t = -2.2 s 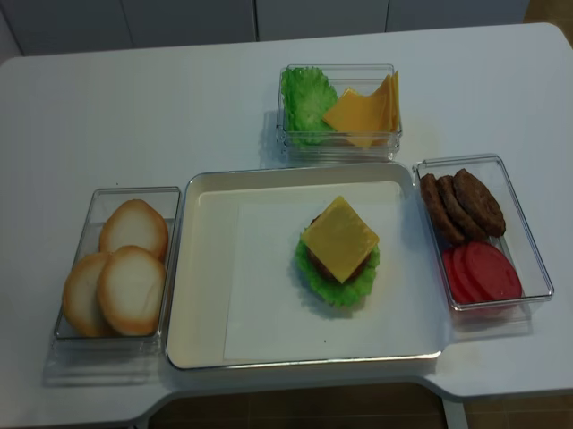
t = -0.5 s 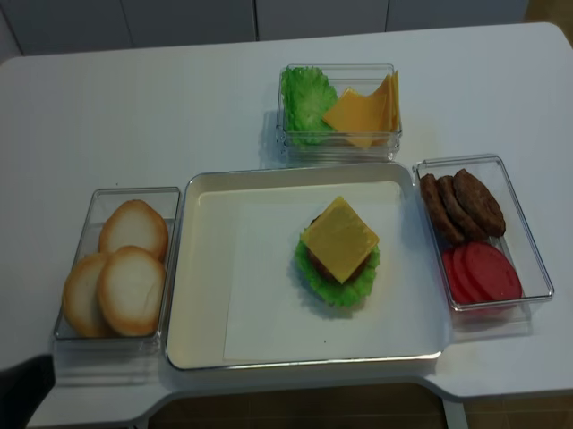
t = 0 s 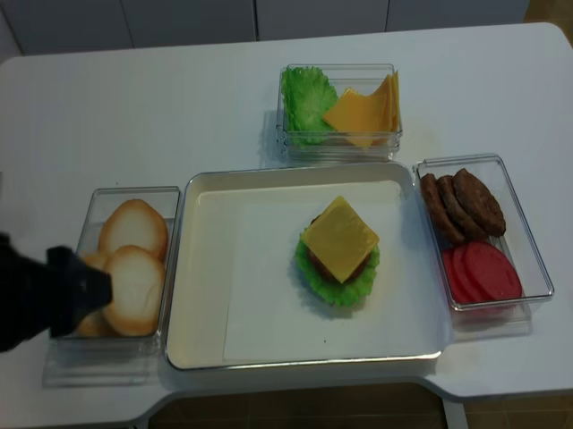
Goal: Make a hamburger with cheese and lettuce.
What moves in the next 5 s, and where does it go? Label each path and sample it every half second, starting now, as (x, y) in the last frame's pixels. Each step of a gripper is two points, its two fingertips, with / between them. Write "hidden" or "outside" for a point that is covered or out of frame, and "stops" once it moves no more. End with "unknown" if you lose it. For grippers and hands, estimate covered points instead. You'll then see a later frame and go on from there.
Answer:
sesame top bun: (131, 290) (131, 290) (131, 290) (131, 290) (131, 290) (131, 290) (132, 290) (135, 289) (135, 287) (133, 277) (129, 259)
black robot gripper: (110, 289)/(95, 305) (123, 259)/(103, 277) (121, 264)/(101, 282) (128, 275)/(107, 292) (133, 278)/(111, 294) (136, 276)/(113, 294) (138, 281)/(120, 296) (131, 284)/(122, 293) (128, 283)/(121, 290) (125, 271)/(119, 280) (118, 254)/(112, 263)

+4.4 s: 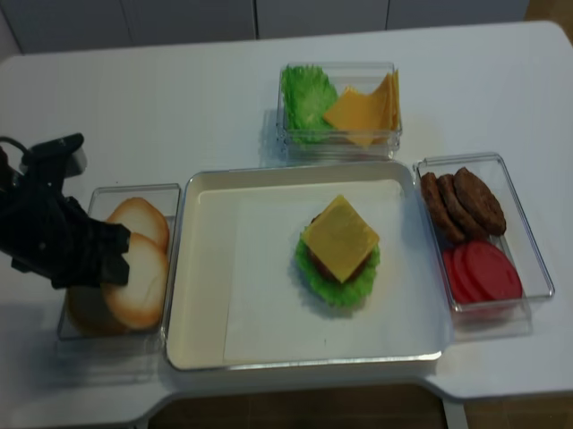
sesame top bun: (134, 281) (130, 262) (136, 247) (178, 240) (220, 233) (255, 223) (315, 201) (322, 201) (332, 203) (332, 201) (331, 189)
black robot gripper: (126, 274)/(120, 283) (119, 257)/(113, 266) (125, 242)/(119, 251) (170, 233)/(163, 243) (215, 224)/(206, 236) (257, 219)/(250, 226) (300, 217)/(294, 206) (322, 213)/(319, 194) (333, 215)/(332, 193) (332, 214)/(331, 192) (332, 203)/(331, 181)

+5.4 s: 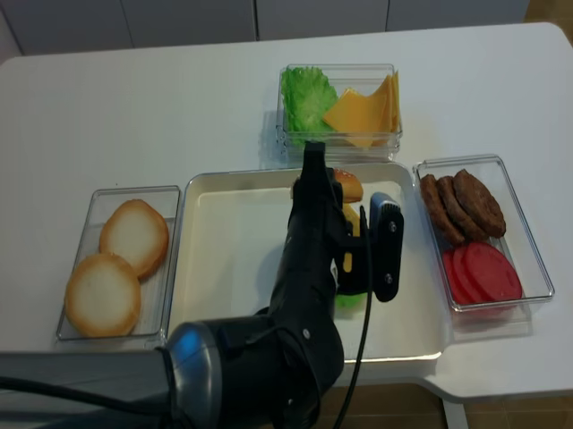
sesame top bun: (327, 189) (326, 196) (333, 201) (339, 207) (341, 208) (340, 208) (341, 213) (342, 220) (345, 225) (347, 230) (348, 236)
black robot gripper: (329, 204)/(328, 181) (327, 210)/(327, 188) (333, 215)/(333, 192) (339, 219)/(339, 197) (340, 221)/(340, 198) (340, 222)/(340, 198) (342, 230)/(341, 197) (344, 240)/(343, 195) (345, 246)/(347, 197) (346, 251)/(350, 199) (346, 254)/(350, 204)

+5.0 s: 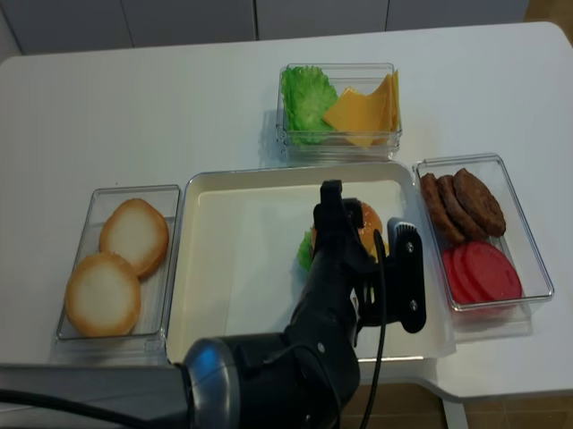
sesame top bun: (347, 235) (349, 242) (350, 246) stops
black robot gripper: (346, 254)/(350, 203) (346, 261)/(350, 213) (345, 262)/(347, 212) (345, 262)/(342, 211) (340, 262)/(330, 213) (319, 260)/(293, 205) (263, 267)/(234, 214) (185, 262)/(174, 240) (107, 234)/(86, 247) (43, 231)/(18, 252) outside

